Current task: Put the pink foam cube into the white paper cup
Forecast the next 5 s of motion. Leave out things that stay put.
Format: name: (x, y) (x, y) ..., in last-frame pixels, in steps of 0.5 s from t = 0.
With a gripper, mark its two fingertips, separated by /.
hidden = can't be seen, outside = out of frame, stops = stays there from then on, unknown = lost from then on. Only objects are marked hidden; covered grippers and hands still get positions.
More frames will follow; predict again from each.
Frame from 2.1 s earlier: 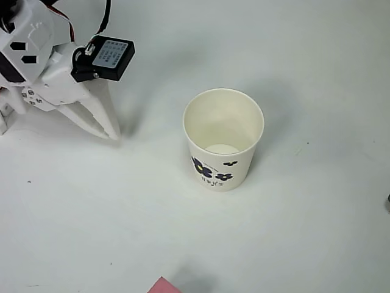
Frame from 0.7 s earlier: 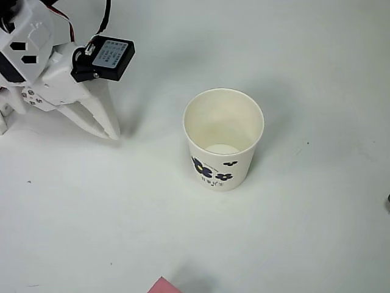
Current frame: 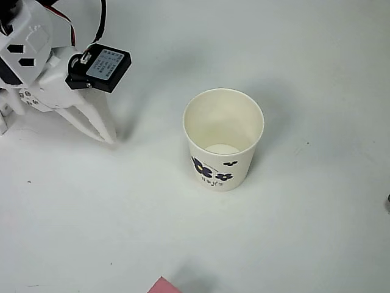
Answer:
gripper: (108, 141)/(108, 141) (134, 147)/(117, 148) (137, 145)/(115, 146) (166, 193)/(129, 185) (164, 232)/(105, 214) (191, 269)/(129, 249) outside/(148, 278) outside/(156, 283) outside/(159, 284) outside/(156, 286) outside

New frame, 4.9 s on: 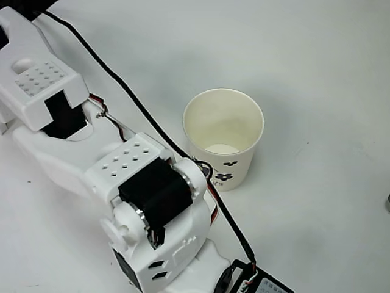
pink foam cube: hidden (167, 289) (180, 228) (201, 104) (208, 64) (198, 73) (207, 96) (219, 136) (221, 144) stops
gripper: outside outside/(176, 282) (213, 235)/(184, 222) (238, 96)/(207, 92) (239, 61)/(209, 58) (225, 75)/(195, 69) (239, 89)/(209, 84) (260, 95)/(212, 88) (256, 88)/(219, 82) (169, 40)/(169, 40) (138, 72)/(138, 72)

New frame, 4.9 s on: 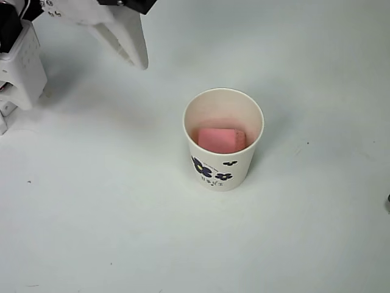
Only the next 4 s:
gripper: (143, 67)/(143, 67) (123, 86)/(123, 86) (147, 101)/(147, 101) (177, 102)/(177, 102) (175, 122)/(175, 122) (146, 149)/(146, 149) (114, 143)/(114, 143) (111, 136)/(111, 136) (111, 136)/(111, 136)

